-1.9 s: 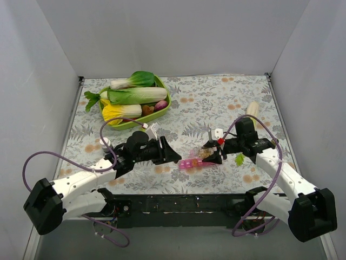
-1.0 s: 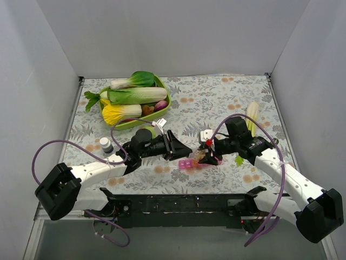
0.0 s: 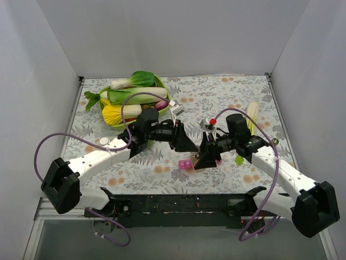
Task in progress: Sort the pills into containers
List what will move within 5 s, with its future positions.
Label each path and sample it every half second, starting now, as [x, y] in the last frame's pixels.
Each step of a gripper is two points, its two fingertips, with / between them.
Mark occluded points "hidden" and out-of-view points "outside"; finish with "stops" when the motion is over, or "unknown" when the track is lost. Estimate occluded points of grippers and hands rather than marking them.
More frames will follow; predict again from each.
clear pill bottle: [197, 158] [196, 148] [198, 141] [199, 141] stops
robot's left gripper: [196, 148]/[198, 150] [194, 138]/[198, 147] [179, 127]/[191, 132] [188, 135]/[203, 136] [192, 136]/[201, 137] [185, 146]/[193, 150] [187, 138]/[199, 148] [192, 134]/[203, 142] [176, 131]/[190, 139] [191, 137]/[201, 150] [195, 134]/[205, 143]
robot's right gripper: [193, 166]/[191, 159] [192, 159]/[189, 150] [194, 150]/[195, 139] [196, 150]/[197, 140] stops

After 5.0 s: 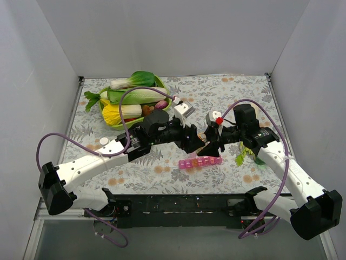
robot's left gripper: [195, 134]/[205, 143] [182, 133]/[191, 140] [179, 135]/[189, 146] [197, 138]/[205, 150] [194, 134]/[204, 142] [167, 124]/[180, 131] [191, 135]/[198, 151] [200, 134]/[206, 147] [203, 137]/[207, 144] [198, 144]/[199, 153] [196, 146]/[195, 155]
robot's right gripper: [197, 153]/[196, 142] [197, 153]/[197, 142] [197, 153]/[197, 143] [197, 153]/[197, 143] [197, 153]/[197, 142] [198, 153]/[197, 142] [198, 154]/[197, 143] [198, 154]/[197, 143] [198, 154]/[197, 143] [198, 160]/[195, 148] [199, 163]/[196, 151]

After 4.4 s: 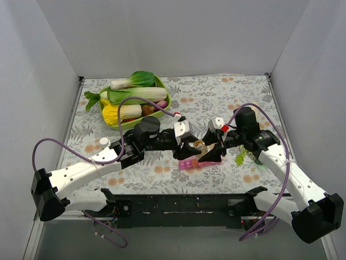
clear pill bottle: [202, 148] [202, 148] [202, 148] [203, 148] [203, 148] [202, 148] [202, 147] [202, 147] [186, 150] [149, 152] [126, 154]
robot's left gripper: [199, 143]/[201, 152] [196, 146]/[196, 155] [190, 130]/[195, 149] [193, 138]/[205, 147] [197, 141]/[203, 147] [196, 141]/[200, 149] [193, 138]/[201, 153] [198, 144]/[201, 149] [187, 144]/[192, 149] [141, 149]/[148, 149] [120, 150]/[127, 146]
robot's right gripper: [198, 159]/[195, 147] [199, 163]/[196, 151] [199, 160]/[197, 149] [199, 158]/[197, 147] [199, 158]/[197, 147] [198, 157]/[197, 146] [198, 158]/[197, 147] [199, 158]/[197, 147] [199, 161]/[198, 143] [204, 152]/[208, 135] [206, 149]/[211, 133]

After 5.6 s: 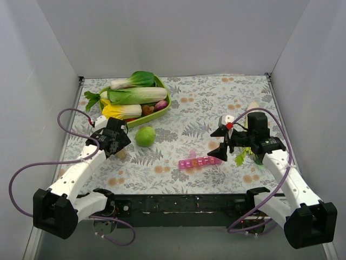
robot's left gripper: [109, 152]/[123, 142] [128, 141]/[141, 137] [171, 140]/[175, 140] [183, 145]/[186, 144] [191, 147]/[192, 147] [191, 151]/[192, 151] [193, 157]/[194, 157] [194, 159]/[195, 159] [194, 160]/[195, 160] [194, 160]/[194, 160] [191, 159]/[192, 159]
robot's right gripper: [207, 153]/[210, 135] [212, 169]/[207, 152] [211, 167]/[207, 154] [209, 166]/[207, 157] [208, 165]/[206, 157] [208, 165]/[206, 157] [207, 164]/[206, 156] stops

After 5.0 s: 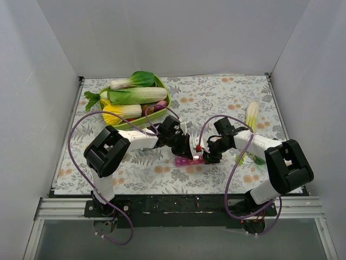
robot's right gripper: [205, 163]/[204, 155] [205, 163]/[204, 155] [205, 162]/[204, 155] [206, 166]/[204, 153] [204, 162]/[202, 148] [193, 164]/[193, 164] [193, 162]/[193, 162] [191, 161]/[191, 161] [190, 158]/[190, 158] [191, 160]/[191, 160] [189, 156]/[189, 156]

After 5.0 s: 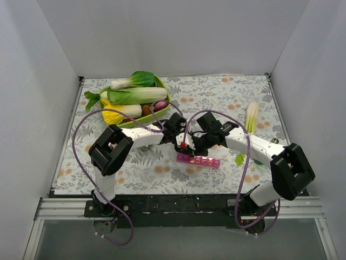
robot's right gripper: [189, 156]/[189, 156] [191, 161]/[191, 161] [189, 157]/[189, 157] [191, 165]/[191, 165] [189, 165]/[189, 165] [189, 160]/[189, 160] [190, 158]/[190, 158] [191, 157]/[191, 157] [191, 158]/[191, 158] stops

